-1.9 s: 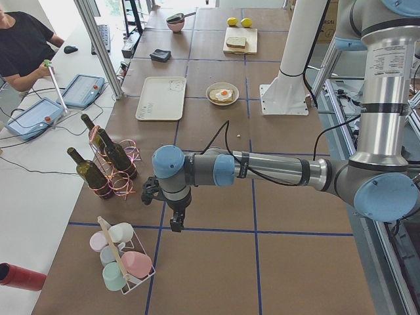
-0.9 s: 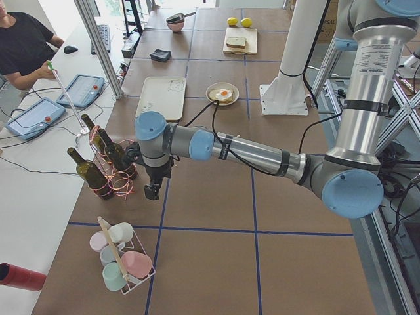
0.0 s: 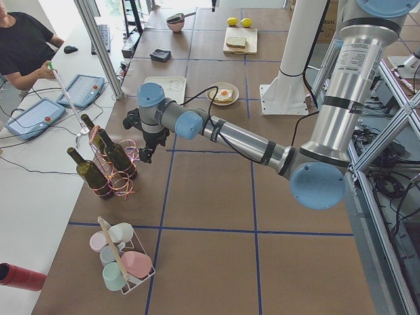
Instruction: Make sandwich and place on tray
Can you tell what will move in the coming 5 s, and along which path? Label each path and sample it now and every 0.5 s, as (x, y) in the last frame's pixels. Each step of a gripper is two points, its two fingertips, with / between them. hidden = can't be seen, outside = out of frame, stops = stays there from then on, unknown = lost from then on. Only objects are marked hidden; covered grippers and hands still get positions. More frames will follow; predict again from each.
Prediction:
top bread slice: (236, 42) (236, 42) (236, 42) (236, 42) (236, 42) (236, 42) (236, 42) (236, 42) (235, 43) (229, 42) (221, 41)
robot's left gripper: (149, 162)/(163, 146) (150, 157)/(163, 141) (153, 151)/(165, 135) stops
robot's right gripper: (214, 15)/(214, 11) (224, 29)/(224, 25) (232, 37)/(232, 33) (235, 40)/(235, 36) (237, 41)/(237, 37) (238, 43)/(238, 39) (238, 43)/(237, 41) (237, 42)/(237, 41) (236, 41)/(236, 40) (234, 39)/(234, 39) (227, 36)/(227, 35)

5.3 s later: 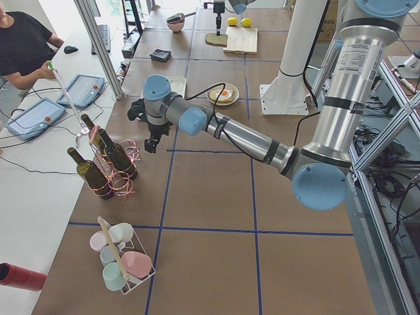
top bread slice: (217, 40) (215, 62) (215, 79) (219, 87) (222, 92) stops
robot's left gripper: (154, 152)/(166, 136) (154, 152)/(166, 136) (154, 152)/(166, 136) (154, 152)/(166, 136) (154, 152)/(165, 136) (158, 140)/(168, 124) (184, 119)/(189, 104) (209, 107)/(211, 94) (218, 107)/(219, 100) (222, 109)/(222, 103) (222, 108)/(222, 103)
robot's right gripper: (218, 38)/(218, 38) (210, 56)/(210, 55) (218, 78)/(218, 78) (222, 85)/(222, 85) (222, 88)/(222, 87) (214, 80)/(215, 76) (206, 63)/(208, 57) (205, 47)/(205, 40) (205, 36)/(204, 30) (204, 32)/(203, 26) (204, 31)/(203, 25)

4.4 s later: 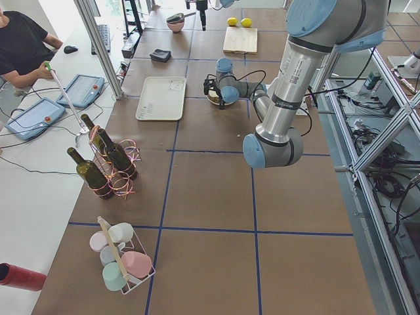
top bread slice: (222, 92) (222, 92) (222, 92) (214, 86) (206, 81) (196, 77) (179, 83) (163, 88) (160, 91) stops
round plate with egg on bread: (222, 94) (222, 94) (222, 94) (215, 88) (207, 83) (198, 79) (181, 85) (164, 90) (161, 93) stops
robot's left gripper: (221, 109)/(222, 103) (222, 109)/(223, 103) (222, 108)/(222, 104) (222, 106)/(222, 105) (218, 97)/(217, 96) (206, 89)/(206, 88) (186, 92)/(185, 92) (175, 99)/(174, 98) (172, 102)/(171, 101) (176, 104)/(169, 94) (182, 107)/(177, 93)
robot's right gripper: (204, 32)/(203, 26) (204, 31)/(203, 25) (204, 31)/(203, 25) (204, 30)/(203, 24) (204, 28)/(203, 22) (207, 20)/(205, 14) (212, 11)/(211, 5) stops

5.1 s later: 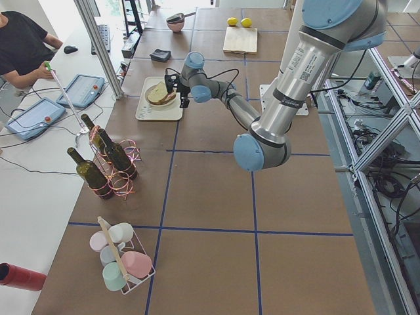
robot's left gripper: (181, 108)/(178, 94) (169, 124)/(173, 111) (155, 151)/(165, 137) (158, 180)/(167, 164) (166, 198)/(174, 179) (175, 223)/(183, 200) (180, 232)/(186, 207) (179, 231)/(185, 206) stops

